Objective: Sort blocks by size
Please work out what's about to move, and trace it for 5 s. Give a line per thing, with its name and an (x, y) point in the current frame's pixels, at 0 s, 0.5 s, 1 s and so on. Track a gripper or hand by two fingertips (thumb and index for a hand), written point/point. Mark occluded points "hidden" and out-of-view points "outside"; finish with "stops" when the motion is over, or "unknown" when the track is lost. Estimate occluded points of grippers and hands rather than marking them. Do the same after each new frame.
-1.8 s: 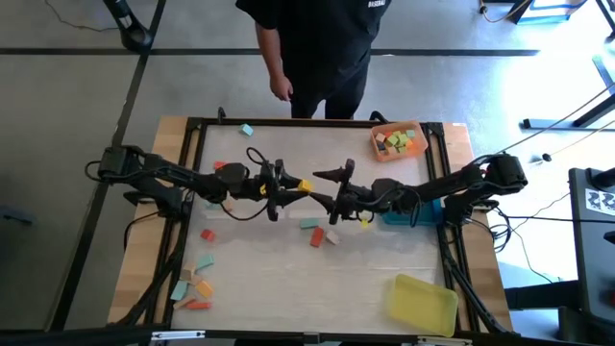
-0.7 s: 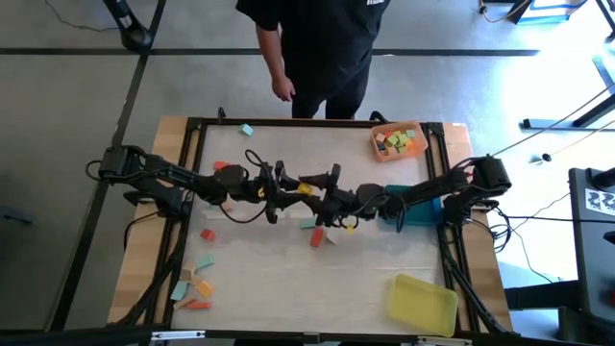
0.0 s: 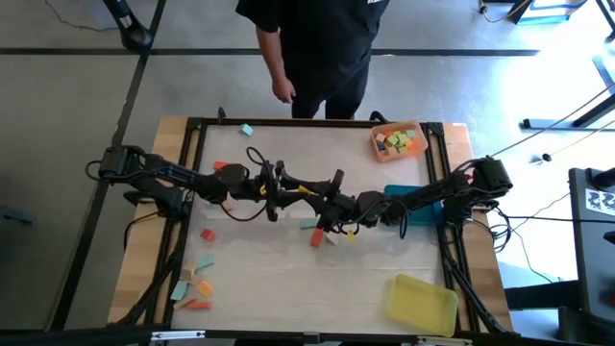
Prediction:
yellow block: (304, 189) (312, 184) (333, 165) hidden hidden hidden hidden hidden (403, 130) stops
robot's left gripper: (309, 186)/(308, 194) (299, 182)/(299, 195) (286, 181)/(288, 193) (286, 180)/(289, 192) (286, 180)/(289, 192) (286, 180)/(288, 193) (285, 182)/(287, 195) (286, 183)/(287, 197) (271, 206)/(271, 220) (234, 222)/(238, 235) (218, 207)/(227, 217)
robot's right gripper: (298, 193)/(300, 186) (306, 184)/(309, 177) (348, 150)/(353, 143) (386, 137)/(392, 131) (399, 131)/(406, 127) (400, 130)/(409, 125) (378, 137)/(391, 128) (341, 184)/(347, 168) (341, 213)/(343, 196) stops

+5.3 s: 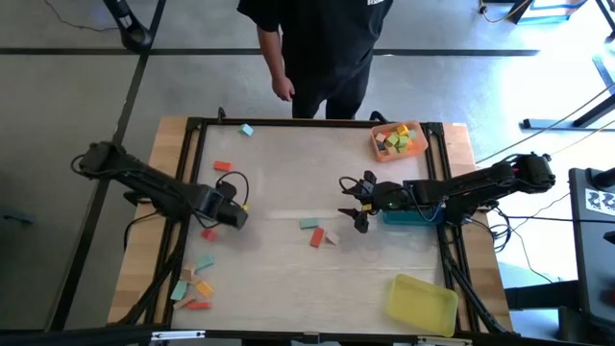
robot's left gripper: (225, 205)/(235, 211) (225, 201)/(230, 203) (236, 204)/(236, 205) (221, 199)/(221, 199) (239, 205)/(239, 205) (262, 218)/(262, 218) (257, 215)/(260, 221) (250, 211)/(259, 218) (254, 212)/(262, 221) (253, 214)/(257, 222) (258, 216)/(260, 222)

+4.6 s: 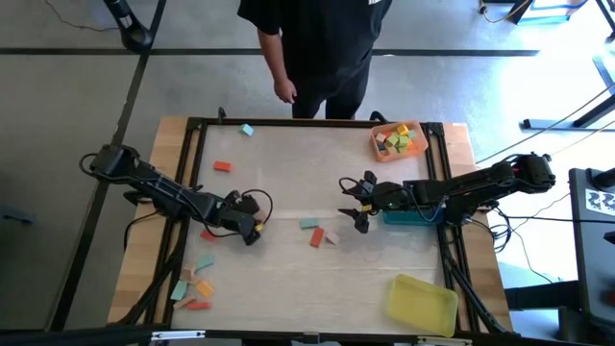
plain wooden block: (259, 215) (267, 219) (283, 213) (291, 211) (293, 211) (293, 210) (298, 207) (312, 197) hidden hidden hidden
robot's left gripper: (254, 215)/(257, 221) (261, 217)/(262, 223) (282, 209)/(283, 216) (293, 207)/(294, 215) (294, 206)/(295, 214) (294, 206)/(295, 213) (294, 206)/(295, 219) (276, 211)/(276, 225) (273, 210)/(275, 223) (276, 206)/(278, 220) (284, 208)/(286, 220)
robot's right gripper: (339, 209)/(343, 193) (338, 209)/(342, 193) (327, 211)/(331, 195) (308, 215)/(312, 202) (292, 215)/(296, 202) (290, 211)/(292, 206) (293, 208)/(294, 205) (318, 198)/(320, 195) (382, 196)/(384, 193) (407, 204)/(411, 201) (398, 205)/(410, 197)

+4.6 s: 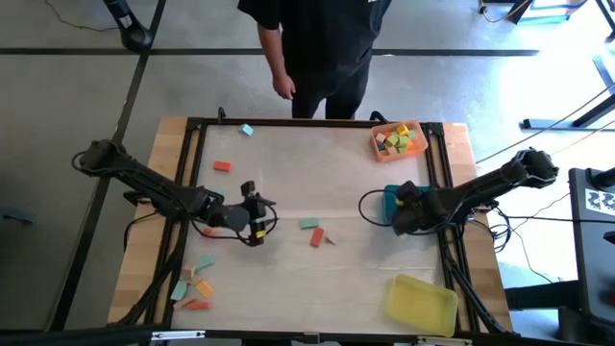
mint green rectangular block: (308, 223) (308, 222) (308, 222) (308, 221) (310, 219) (311, 216) (313, 214) (313, 213) (313, 211) (326, 201) hidden
robot's left gripper: (276, 205)/(278, 218) (287, 208)/(289, 221) (303, 216)/(303, 229) (305, 216)/(305, 227) (307, 219)/(306, 225) (308, 210)/(308, 218) (309, 209)/(309, 216) (309, 209)/(309, 217) (309, 208)/(309, 218) (300, 210)/(300, 224) (277, 212)/(278, 226)
robot's right gripper: (406, 204)/(410, 201) (394, 203)/(406, 193) (368, 207)/(378, 194) (367, 206)/(378, 193) (366, 207)/(376, 194) (346, 215)/(355, 200) (320, 221)/(325, 207) (310, 218)/(314, 206) (310, 211)/(311, 208) (321, 203)/(322, 200) (367, 184)/(369, 182)

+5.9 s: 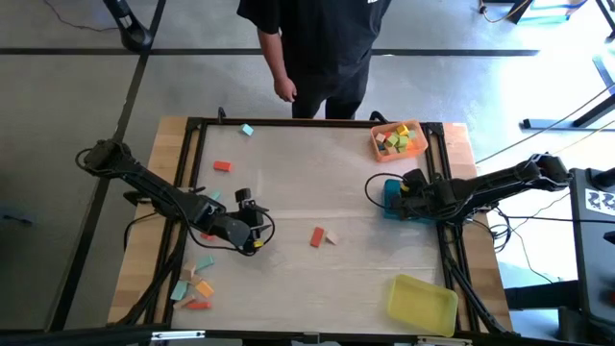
mint green rectangular block: (213, 199) (213, 199) hidden hidden hidden (213, 199) (213, 199) (213, 199) hidden (280, 194) (288, 197)
person's hand: (296, 94)/(293, 102) (296, 94)/(293, 102) (295, 94)/(292, 102) (295, 94)/(292, 101) (294, 93)/(291, 101) (284, 94)/(278, 104) (301, 85)/(296, 93) (358, 64)/(352, 73) (379, 78)/(372, 86) (426, 97)/(418, 105) (516, 120)/(504, 129)
robot's left gripper: (269, 212)/(271, 225) (269, 212)/(271, 224) (255, 207)/(258, 220) (223, 215)/(230, 224) (217, 193)/(226, 201) (213, 187)/(221, 195) (211, 192)/(219, 200) (214, 199)/(217, 202) (234, 198)/(235, 200) (275, 193)/(276, 196) (297, 195)/(297, 198)
robot's right gripper: (403, 186)/(406, 185) (399, 194)/(407, 191) (376, 192)/(389, 181) (366, 194)/(379, 182) (365, 195)/(378, 183) (365, 195)/(378, 183) (365, 195)/(378, 183) (365, 195)/(378, 182) (361, 196)/(373, 182) (344, 203)/(353, 187) (314, 219)/(318, 199)

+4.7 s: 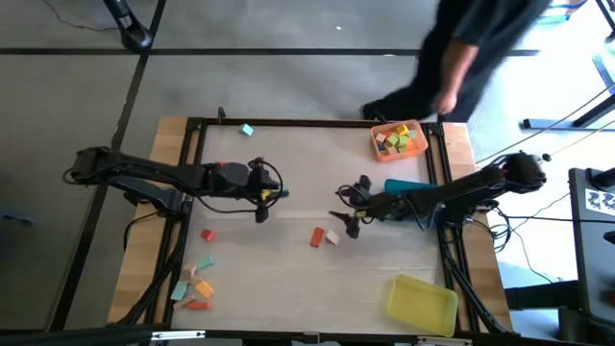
mint green rectangular block: (280, 194) (294, 200) (303, 207) (313, 204) (335, 192) (349, 185) hidden hidden (414, 210) stops
person's hand: (453, 106)/(443, 113) (516, 120)/(504, 129) outside outside outside outside outside outside outside outside outside
robot's left gripper: (288, 190)/(288, 194) (304, 201)/(304, 205) (311, 208)/(311, 212) (311, 211)/(311, 215) (300, 204)/(299, 217) (273, 199)/(275, 209) (273, 199)/(275, 210) (272, 195)/(274, 206) (236, 158)/(243, 169) (222, 161)/(225, 174) (221, 162)/(222, 175)
robot's right gripper: (331, 211)/(337, 193) (309, 220)/(312, 201) (304, 217)/(305, 206) (304, 214)/(305, 210) (312, 205)/(313, 201) (374, 186)/(377, 184) (400, 197)/(403, 195) (395, 202)/(407, 194) (380, 184)/(393, 174) (368, 189)/(379, 176) (367, 189)/(378, 177)

